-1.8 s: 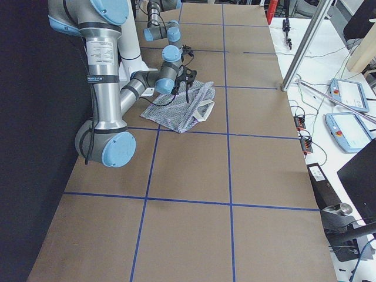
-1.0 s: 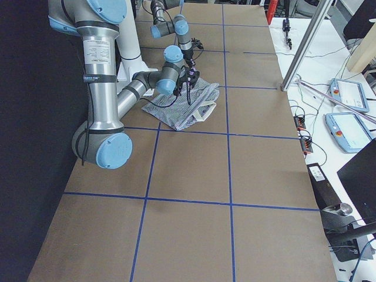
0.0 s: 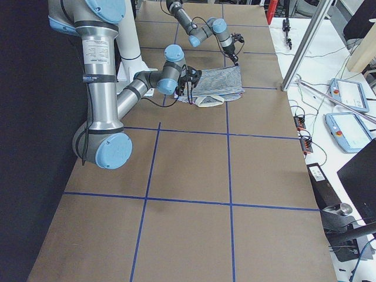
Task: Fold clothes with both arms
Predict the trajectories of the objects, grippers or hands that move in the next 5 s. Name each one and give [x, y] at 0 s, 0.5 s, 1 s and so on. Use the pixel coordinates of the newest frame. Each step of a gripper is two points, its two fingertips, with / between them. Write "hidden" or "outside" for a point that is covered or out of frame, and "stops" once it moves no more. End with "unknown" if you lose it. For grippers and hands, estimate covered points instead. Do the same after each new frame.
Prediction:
robot's left gripper: [236, 66]/[236, 66] [247, 68]/[247, 68] [251, 61]/[253, 64] [243, 54]/[246, 59] [231, 45]/[233, 50] [224, 47]/[226, 53] stops
robot's right gripper: [189, 81]/[183, 94] [190, 80]/[184, 93] [195, 82]/[189, 95] [202, 82]/[198, 94] [200, 80]/[199, 89] [191, 83]/[190, 91] [189, 86]/[189, 93] [187, 88]/[187, 95] [186, 90]/[187, 97] [187, 96]/[188, 103] [194, 93]/[196, 100]

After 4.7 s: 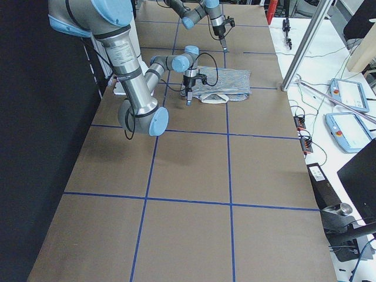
robot's right gripper: [187, 99]/[188, 105] [198, 88]/[201, 95] [201, 85]/[204, 92] [198, 89]/[201, 95] [200, 91]/[203, 97] [206, 98]/[209, 104] [212, 98]/[216, 104] [230, 87]/[234, 94] [230, 85]/[235, 92] [227, 90]/[232, 97] [232, 94]/[237, 100]

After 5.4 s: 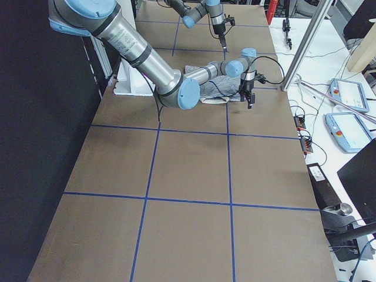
robot's left gripper: [224, 48]/[225, 53] [224, 48]/[225, 53] [224, 47]/[226, 52] [225, 45]/[227, 49] [226, 44]/[228, 48] [226, 44]/[227, 48] [224, 43]/[226, 47] [203, 55]/[208, 59] [181, 63]/[188, 69] [182, 64]/[188, 71] [186, 64]/[192, 70]
robot's right gripper: [242, 102]/[249, 108] [246, 91]/[253, 98] [241, 85]/[246, 92] [239, 87]/[245, 94] [240, 94]/[246, 100] [250, 104]/[257, 110] [248, 93]/[254, 101] [228, 85]/[230, 95] [219, 84]/[219, 95] stops

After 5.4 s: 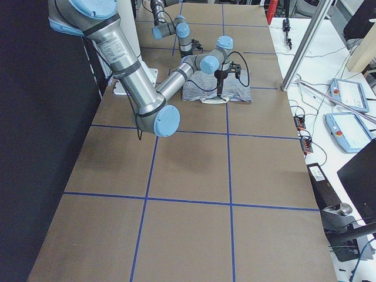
robot's right gripper: [219, 86]/[218, 96] [219, 86]/[218, 96] [219, 86]/[218, 97] [219, 86]/[218, 97] [219, 87]/[218, 97] [218, 85]/[217, 96] [208, 81]/[203, 91] [195, 82]/[187, 90] [192, 87]/[183, 94] stops

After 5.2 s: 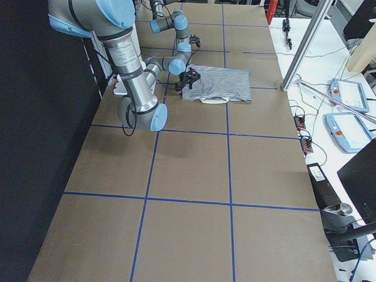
striped shirt: [217, 85] [217, 85] [217, 84] [217, 84] [217, 84] [215, 84] [211, 83] [207, 82] [209, 82] [213, 82] [216, 82]
robot's left gripper: [188, 66]/[189, 66] [188, 66]/[189, 66] [189, 66]/[189, 66] [188, 66]/[189, 66] [188, 66]/[189, 66] [180, 66]/[180, 66] [170, 65]/[170, 65] [184, 59]/[184, 59] [192, 59]/[192, 59] [204, 58]/[204, 58] [228, 52]/[230, 54]
robot's right gripper: [190, 89]/[181, 95] [189, 91]/[182, 95] [189, 90]/[182, 94] [187, 90]/[185, 91] [188, 89]/[187, 90] [183, 85]/[182, 85] [175, 83]/[174, 83] [185, 81]/[184, 82] [194, 81]/[194, 82] [208, 80]/[208, 80] [237, 78]/[235, 82]

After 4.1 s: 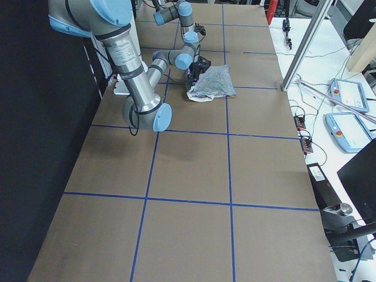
robot's left gripper: [193, 59]/[193, 59] [208, 57]/[208, 58] [230, 50]/[233, 53] [231, 45]/[235, 51] [236, 35]/[240, 40] [241, 6]/[240, 12] outside outside/[218, 0] outside stops
robot's right gripper: [196, 81]/[196, 82] [212, 79]/[212, 80] [242, 79]/[238, 84] [253, 79]/[248, 89] [263, 90]/[261, 101] [258, 136]/[262, 151] [219, 174]/[223, 195] [200, 184]/[203, 207] [200, 185]/[200, 207] [201, 185]/[201, 207] [207, 190]/[207, 212]

